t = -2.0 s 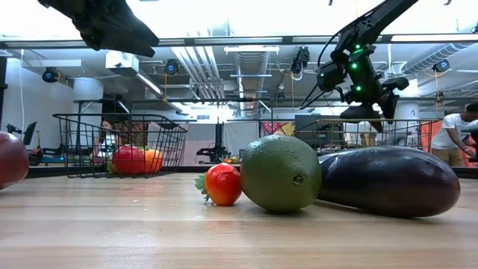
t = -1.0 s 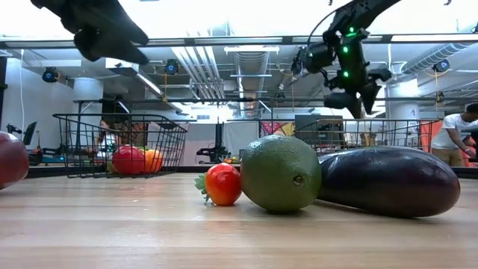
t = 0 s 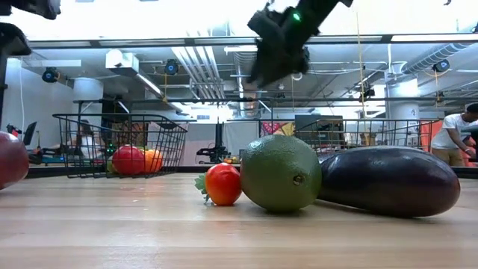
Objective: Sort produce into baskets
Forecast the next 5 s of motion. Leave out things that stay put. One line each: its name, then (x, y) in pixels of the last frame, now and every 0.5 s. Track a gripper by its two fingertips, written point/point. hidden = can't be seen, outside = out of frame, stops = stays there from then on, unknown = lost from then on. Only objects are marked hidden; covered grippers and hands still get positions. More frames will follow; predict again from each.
red mango: (2, 160) (7, 161) (22, 162) (29, 163) (46, 161) (62, 159) (104, 116) (173, 22) hidden hidden hidden
robot's left gripper: outside outside outside outside outside outside (64, 27)/(57, 23) outside outside outside outside
robot's right gripper: (250, 84)/(259, 89) (162, 75)/(177, 89) (98, 99)/(125, 115) (29, 121)/(76, 131) (9, 168)/(64, 166) (20, 168)/(61, 167) (94, 106)/(118, 115) (173, 26)/(182, 43) outside/(192, 7) outside outside

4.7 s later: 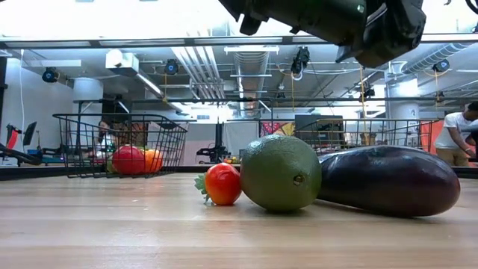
red mango: hidden hidden hidden hidden hidden hidden (179, 18) (154, 46) (133, 75) (115, 104) (105, 124)
robot's left gripper: outside outside outside outside outside outside (175, 7)/(181, 1) (149, 36)/(155, 39) (134, 68)/(141, 71) (119, 100)/(124, 103) (119, 117)/(112, 121)
robot's right gripper: outside outside outside outside outside outside/(197, 4) (202, 15)/(217, 33) (205, 19)/(220, 36) (205, 21)/(220, 38) (205, 21)/(220, 38) (206, 26)/(220, 43)

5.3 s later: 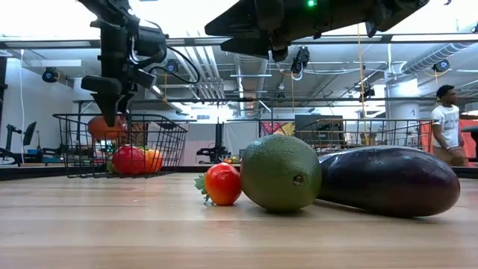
red mango: (107, 128) (107, 130) (104, 135) (104, 136) (103, 137) (102, 142) (105, 153) (113, 160) stops
red apple: (128, 160) (128, 160) (128, 160) (128, 160) (128, 160) (131, 160) (138, 160) (146, 160) stops
robot's left gripper: (120, 122)/(112, 125) (120, 124)/(111, 127) (118, 131)/(107, 133) (118, 132)/(108, 134) (116, 131)/(109, 134) (117, 131)/(109, 134) (117, 130)/(108, 135) (123, 119)/(118, 122) (142, 77)/(140, 73) (151, 37)/(136, 29) (189, 71)/(177, 75)
robot's right gripper: (206, 30)/(221, 46) (206, 30)/(220, 46) (206, 30)/(220, 46) (206, 30)/(220, 46) (206, 30)/(220, 46) (206, 30)/(220, 46) (206, 30)/(220, 46) (206, 30)/(220, 46) (204, 45)/(218, 57) (252, 48)/(257, 60) (288, 4)/(287, 26)

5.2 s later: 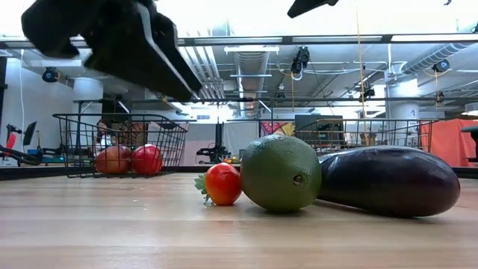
red strawberry: (221, 184) (221, 184) (221, 184) (221, 184) (221, 184) (222, 183) (221, 150) (198, 61) (184, 17) hidden hidden
robot's left gripper: (199, 90)/(189, 100) (219, 143)/(203, 158) (230, 177)/(213, 189) (226, 184)/(212, 195) (225, 186)/(212, 195) (224, 187)/(216, 193) (220, 162)/(216, 165) (198, 63)/(196, 59) (181, 25)/(178, 13) outside outside
robot's right gripper: outside/(290, 17) (299, 7)/(295, 28) (301, 18)/(298, 37) (301, 18)/(297, 37) (300, 19)/(297, 38) (300, 19)/(297, 38) (301, 23)/(298, 40) (292, 31)/(289, 48) (250, 1)/(247, 15) outside outside

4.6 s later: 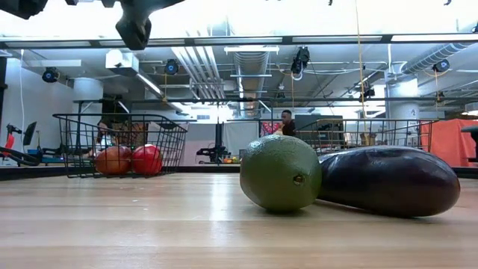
red strawberry: hidden hidden (128, 31) (120, 61) (122, 90) (124, 110) (125, 123) (125, 134) (127, 146) (128, 152) (128, 152)
robot's left gripper: outside outside (132, 31)/(135, 25) (117, 59)/(121, 58) (123, 93)/(126, 94) (120, 113)/(119, 114) (124, 122)/(123, 123) (123, 131)/(123, 133) (123, 129)/(124, 132) (128, 107)/(130, 108) (139, 74)/(139, 71)
robot's right gripper: outside outside outside outside outside outside outside outside outside (215, 3)/(228, 9) (242, 23)/(254, 35)

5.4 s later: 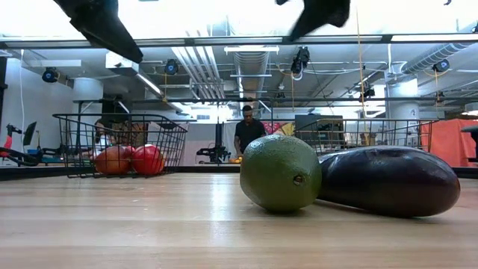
yellow banana: hidden hidden hidden hidden hidden hidden hidden (442, 10) (326, 53) (321, 97) (325, 117)
robot's left gripper: (141, 61)/(141, 58) (144, 64)/(145, 62) (151, 58)/(153, 56) stops
robot's right gripper: (279, 4)/(290, 39) outside outside outside outside outside outside outside (275, 40)/(283, 51) (318, 97)/(326, 98) (322, 117)/(330, 117)

